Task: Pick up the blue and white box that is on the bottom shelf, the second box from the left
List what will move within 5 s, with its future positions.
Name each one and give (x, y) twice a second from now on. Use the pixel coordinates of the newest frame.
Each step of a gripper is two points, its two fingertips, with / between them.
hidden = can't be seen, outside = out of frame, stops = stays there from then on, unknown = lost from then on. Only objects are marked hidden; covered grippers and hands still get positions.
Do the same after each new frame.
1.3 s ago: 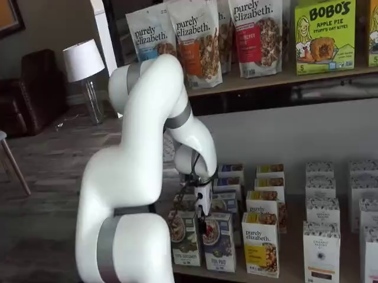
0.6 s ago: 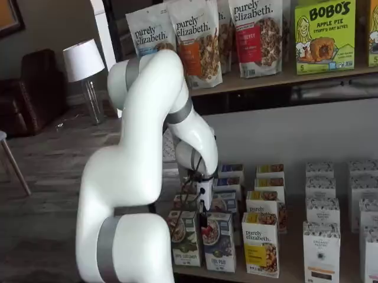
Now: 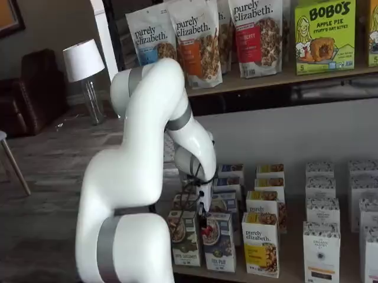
gripper: (203, 225)/(207, 206) (205, 225)/(209, 206) (207, 227)/(211, 209) (209, 230)/(213, 212) (213, 231)/(216, 213) (216, 230)/(220, 213) (218, 230)/(221, 212) (218, 229)/(222, 212) (219, 228)/(222, 215) stops

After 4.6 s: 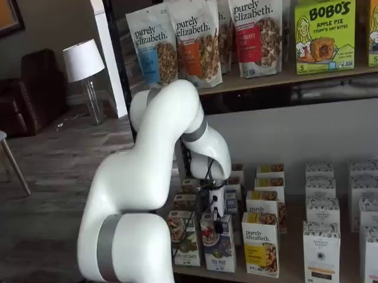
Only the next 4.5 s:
blue and white Flax Plus box: (218, 242) (218, 243) (218, 243) (219, 247) (219, 251) (220, 254) (216, 254) (211, 252) (205, 238) (200, 226)
gripper: (219, 228)/(221, 215) (219, 228)/(221, 217) (219, 228)/(221, 218) (218, 231)/(220, 221) (216, 235)/(218, 224) (213, 238)/(216, 226) (210, 238)/(212, 227) (204, 232)/(207, 221) (197, 215)/(201, 204) (191, 202)/(194, 191)

